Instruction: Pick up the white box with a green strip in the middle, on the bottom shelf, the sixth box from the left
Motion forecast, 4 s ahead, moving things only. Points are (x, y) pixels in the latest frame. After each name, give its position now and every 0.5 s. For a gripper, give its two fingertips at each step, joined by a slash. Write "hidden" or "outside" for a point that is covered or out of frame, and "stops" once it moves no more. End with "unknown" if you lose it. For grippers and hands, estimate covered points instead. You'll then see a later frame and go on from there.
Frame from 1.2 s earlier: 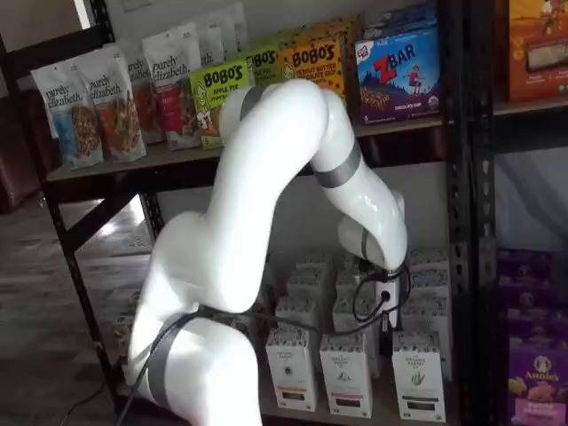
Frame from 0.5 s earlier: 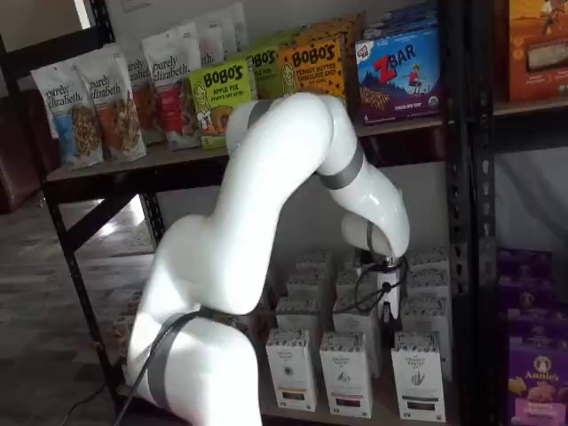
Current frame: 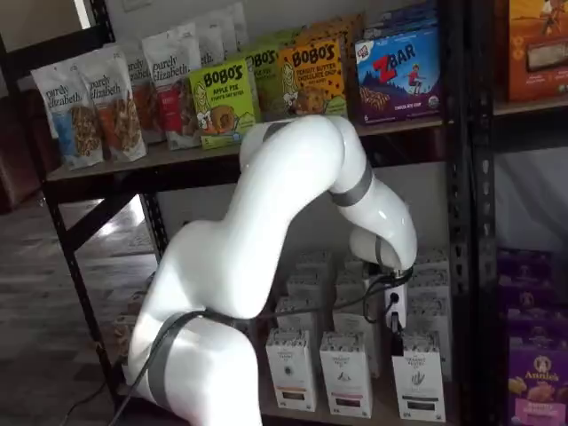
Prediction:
white box with green strip: (419, 376) (419, 376) (419, 376) (419, 376) (417, 377) (413, 378) (409, 379) (401, 375) (389, 366)
gripper: (397, 351)/(399, 324) (402, 361)/(403, 332) (407, 367)/(408, 339) (410, 364)/(411, 342) (412, 364)/(413, 344) (412, 365)/(413, 348) (404, 370)/(404, 352) (393, 359)/(394, 340) (377, 352)/(378, 332)

